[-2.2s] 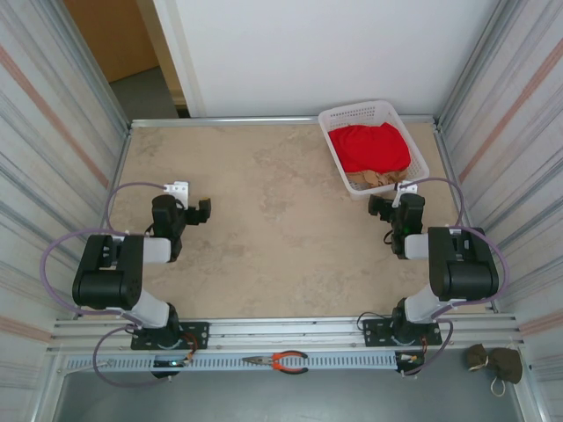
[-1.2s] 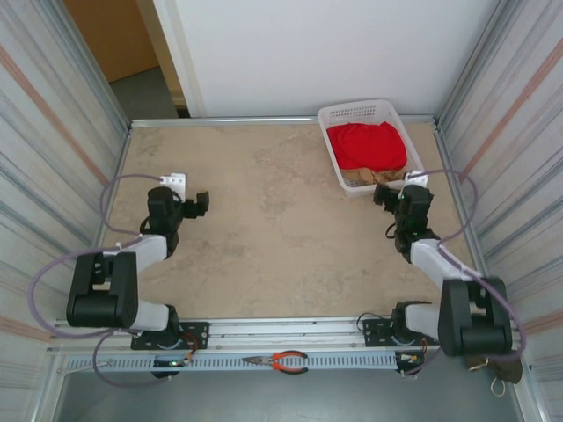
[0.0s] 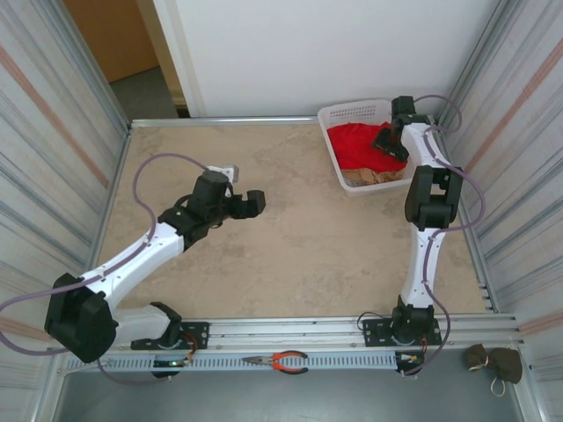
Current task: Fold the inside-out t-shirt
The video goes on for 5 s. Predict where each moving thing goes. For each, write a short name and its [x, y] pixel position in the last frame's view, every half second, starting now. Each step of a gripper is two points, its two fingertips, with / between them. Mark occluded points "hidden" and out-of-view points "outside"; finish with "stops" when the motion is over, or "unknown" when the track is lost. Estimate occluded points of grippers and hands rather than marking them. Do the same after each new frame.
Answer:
red t-shirt: [367, 148] [412, 162] [384, 121] [272, 148] [265, 225] [264, 228] [268, 212] [281, 198] [287, 196] [288, 187] [289, 164]
white plastic basket: [370, 146] [413, 163] stops
tan garment: [370, 163] [411, 177] stops
robot's left gripper: [232, 198]/[261, 198] [232, 208]/[260, 207] [224, 203]/[254, 203] [192, 190]/[224, 186] [193, 211]/[223, 205] [161, 242]/[185, 220] [170, 243]/[194, 222] [193, 243]/[218, 228] [213, 225]/[237, 214] [228, 197]/[248, 193] [243, 194]/[249, 193]
robot's right gripper: [380, 148]/[397, 156] [435, 172]/[436, 173] [380, 94]/[380, 95] [317, 103]/[319, 104] [296, 182]/[318, 186] [231, 214]/[251, 203] [239, 191]/[239, 191] [320, 150]/[321, 150] [334, 193]/[334, 193] [338, 190]/[339, 190] [340, 185]/[340, 185]

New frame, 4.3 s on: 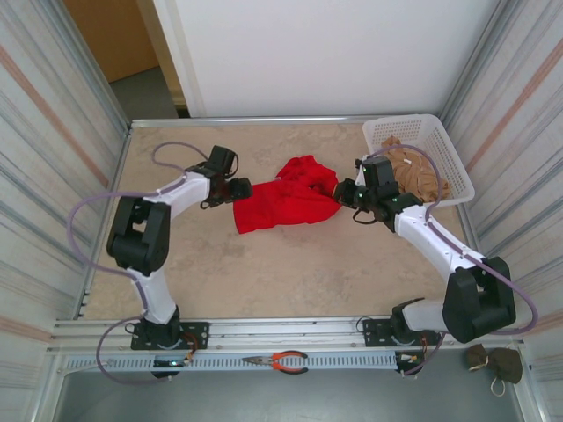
red t-shirt: [288, 196] [289, 173] [290, 151] [286, 135] [272, 150] [260, 146] [275, 163] [301, 199] [301, 199] [301, 199] [294, 196]
robot's left gripper: [224, 199]/[246, 193] [236, 195]/[252, 192] [246, 183]/[246, 183] [178, 72]/[178, 72] [179, 80]/[179, 80] [182, 64]/[182, 64] [323, 189]/[323, 189] [265, 188]/[287, 183] [218, 202]/[236, 196] [224, 197]/[237, 195] [231, 197]/[232, 197]
robot's right gripper: [336, 191]/[337, 191] [339, 190]/[339, 190] [344, 158]/[344, 158] [367, 92]/[367, 92] [347, 114]/[348, 114] [300, 79]/[301, 80] [345, 116]/[356, 132] [339, 182]/[358, 191] [365, 245]/[391, 259] [364, 250]/[387, 266] [365, 258]/[370, 262]

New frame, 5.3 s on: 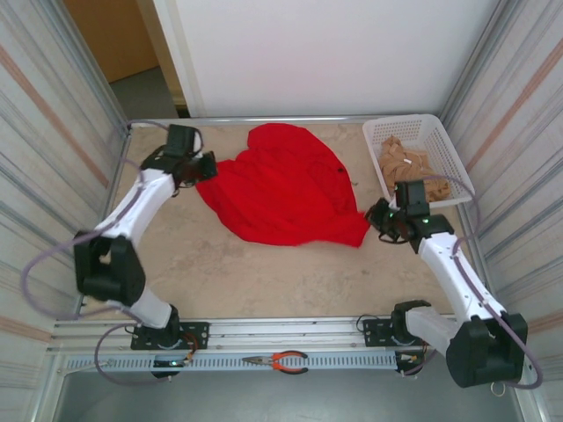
red t-shirt: [283, 191] [284, 203] [283, 209] [283, 209] [284, 202] [285, 153] [278, 156] [279, 167] [277, 175] [269, 181] [260, 188]
robot's left gripper: [214, 170]/[214, 170] [197, 226]/[207, 220] [192, 249]/[211, 235] [194, 265]/[207, 255] [199, 229]/[199, 229] [153, 100]/[153, 100] [146, 106]/[146, 106] [164, 110]/[164, 110] [143, 43]/[143, 43] [202, 171]/[202, 171] [269, 274]/[269, 274]
robot's right gripper: [369, 216]/[369, 216] [387, 233]/[387, 233] [385, 249]/[385, 249] [384, 245]/[385, 246] [381, 216]/[382, 216] [418, 99]/[418, 99] [426, 88]/[426, 88] [407, 73]/[407, 73] [349, 15]/[349, 15] [336, 135]/[336, 135] [347, 183]/[347, 183]

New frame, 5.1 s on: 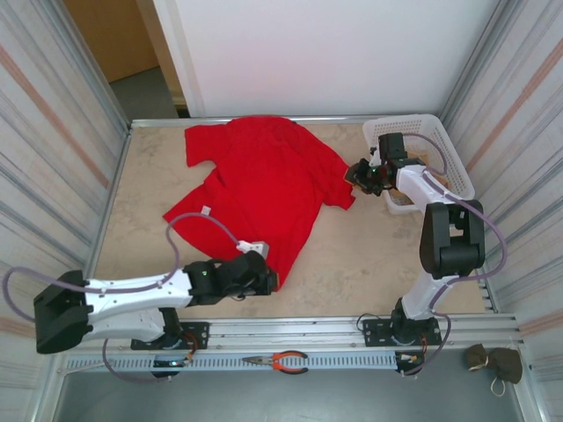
red t-shirt: [259, 189] [263, 190] [265, 191] [264, 197] [262, 202] [263, 200] stops
robot's left gripper: [274, 280]/[277, 280] [240, 236]/[264, 227] [217, 227]/[235, 211] [214, 238]/[227, 218] [224, 273]/[236, 251] [223, 249]/[245, 234] [218, 235]/[245, 230] [222, 235]/[249, 231] stops
robot's right gripper: [347, 179]/[353, 183] [337, 166]/[351, 173] [326, 185]/[332, 189] [324, 172]/[332, 179] [321, 155]/[329, 162] [309, 150]/[320, 156] [322, 237]/[340, 242] [336, 260]/[344, 263] [345, 248]/[347, 249] [323, 259]/[341, 264] [349, 251]/[349, 251]

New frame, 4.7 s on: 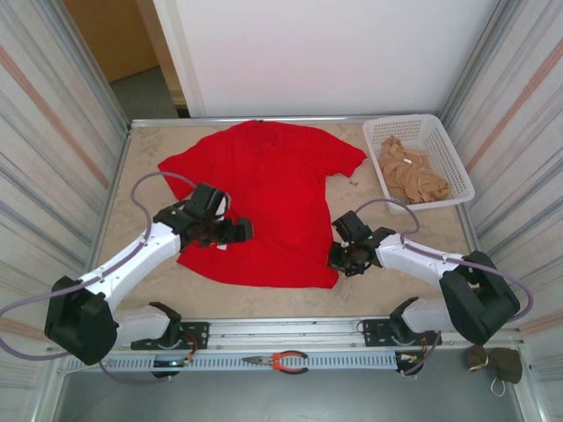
robot's left gripper: [222, 237]/[249, 234] [235, 238]/[261, 243] [236, 245]/[264, 252] [224, 243]/[252, 246] [221, 243]/[250, 245] [221, 244]/[250, 246] [224, 244]/[252, 247] [224, 245]/[252, 247] [224, 245]/[252, 247] [225, 245]/[252, 248] [259, 251]/[284, 267]
robot's right gripper: [331, 264]/[334, 265] [351, 246]/[366, 253] [327, 262]/[344, 266] [305, 269]/[319, 268] [311, 270]/[311, 270] [311, 263]/[328, 262] [338, 272]/[355, 278] [332, 269]/[348, 276] [338, 271]/[348, 276] [343, 268]/[343, 268] [341, 247]/[341, 247]

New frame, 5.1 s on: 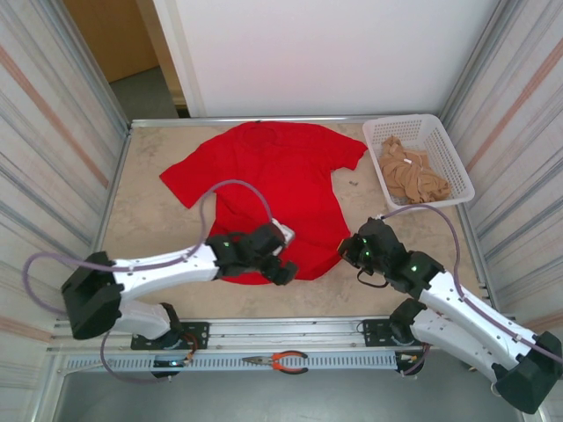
red t-shirt: [269, 198] [269, 198] [270, 195] [270, 193] [272, 192] [274, 192] [277, 192] [277, 200] [278, 208] [278, 217] [280, 227]
robot's left gripper: [268, 251]/[291, 269] [303, 249]/[322, 273] [276, 250]/[293, 265] [268, 249]/[268, 249] [279, 224]/[279, 224] [276, 220]/[276, 220] [285, 217]/[285, 218] [311, 211]/[311, 211] [360, 238]/[361, 238] [386, 262]/[386, 263] [386, 257]/[386, 257]
robot's right gripper: [341, 246]/[341, 247] [342, 246]/[342, 246] [346, 244]/[346, 244] [344, 242]/[349, 246] [305, 277]/[305, 277] [259, 272]/[259, 272] [283, 227]/[283, 227] [276, 224]/[276, 224] [261, 199]/[272, 204] [248, 192]/[264, 200] [248, 189]/[268, 203]

